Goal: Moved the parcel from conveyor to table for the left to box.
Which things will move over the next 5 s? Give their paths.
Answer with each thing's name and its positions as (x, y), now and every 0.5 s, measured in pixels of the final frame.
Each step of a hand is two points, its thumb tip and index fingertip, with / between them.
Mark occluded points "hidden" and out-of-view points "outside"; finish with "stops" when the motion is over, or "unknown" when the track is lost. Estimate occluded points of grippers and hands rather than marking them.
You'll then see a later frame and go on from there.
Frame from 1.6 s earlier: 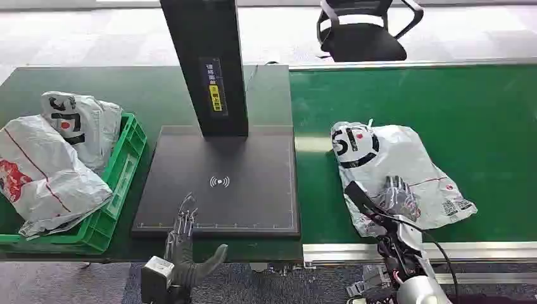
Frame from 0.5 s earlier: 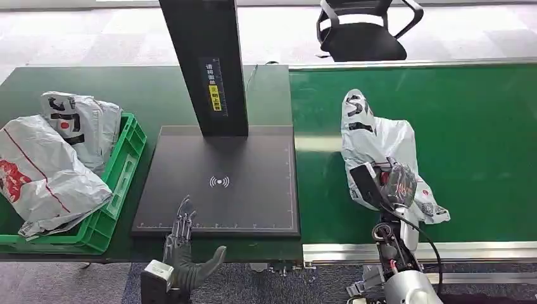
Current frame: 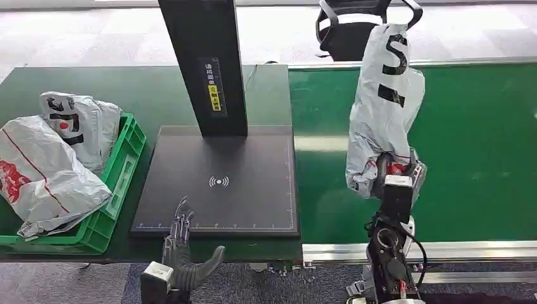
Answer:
white plastic mailer parcel: (386, 114) (312, 145) (238, 176) (227, 183) (232, 183) (235, 183) (235, 182) (235, 181) (235, 183) (235, 184) (232, 187)
right robot hand: (385, 156)/(396, 163) (323, 177)/(330, 171) (261, 198)/(265, 180) (251, 202)/(258, 169) (254, 201)/(267, 154) (257, 200)/(273, 144) (259, 197)/(277, 142) (262, 192)/(282, 135) (263, 193)/(284, 137) (259, 202)/(276, 149) (254, 215)/(264, 162)

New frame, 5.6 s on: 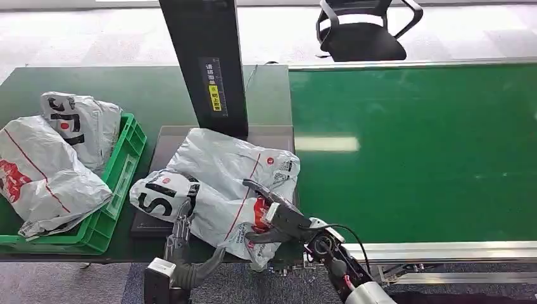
white plastic mailer parcel: (222, 192) (222, 194) (222, 194) (222, 194) (222, 194) (223, 191) (218, 185) (197, 173) (113, 136) (36, 101) (33, 102)
left robot hand: (223, 247)/(188, 202) (201, 241)/(157, 198) (184, 235)/(135, 195) (212, 228)/(175, 184) (250, 219)/(229, 170) (254, 216)/(240, 168) (242, 205)/(234, 175) (205, 191)/(200, 178) (86, 163)/(73, 152) (5, 119)/(0, 114) (9, 126)/(0, 111)
right robot hand: (248, 236)/(244, 181) (270, 214)/(279, 155) (287, 206)/(301, 143) (294, 198)/(309, 136) (298, 189)/(314, 129) (296, 185)/(311, 126) (296, 188)/(312, 131) (297, 191)/(313, 136) (299, 192)/(316, 137) (302, 190)/(319, 136) (306, 198)/(323, 143)

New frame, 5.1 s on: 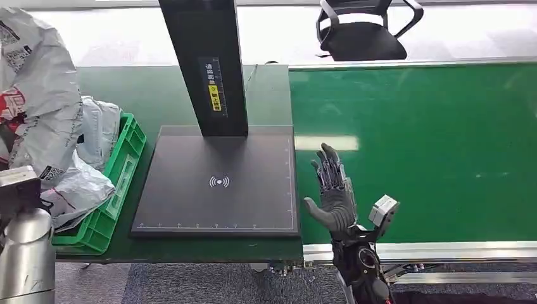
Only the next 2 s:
white plastic mailer parcel: (32, 102) (42, 115) (52, 127) (53, 133) (52, 138)
left robot hand: (10, 128)/(0, 111) (42, 133)/(11, 102) (73, 138)/(23, 93) (116, 182)/(54, 131) (161, 236)/(90, 182)
right robot hand: (306, 200)/(324, 144) (307, 202)/(325, 147) (309, 204)/(326, 149) (290, 214)/(316, 154) (267, 227)/(303, 159)

